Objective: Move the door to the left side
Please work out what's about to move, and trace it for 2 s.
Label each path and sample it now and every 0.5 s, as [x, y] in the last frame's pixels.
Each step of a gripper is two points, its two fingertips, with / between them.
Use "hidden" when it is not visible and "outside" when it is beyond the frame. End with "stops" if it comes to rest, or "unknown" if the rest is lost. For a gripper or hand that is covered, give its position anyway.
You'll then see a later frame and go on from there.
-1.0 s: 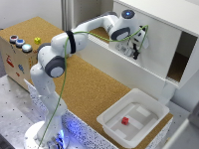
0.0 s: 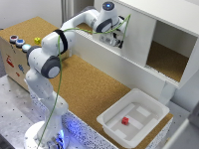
white sliding cabinet door with black handle: [122, 29] [110, 24] [102, 20] [99, 19] [99, 19]
gripper: [117, 35]/[114, 34] [105, 29]/[102, 28] [97, 25]/[94, 25] [94, 24]/[91, 24] [93, 31]/[83, 28]

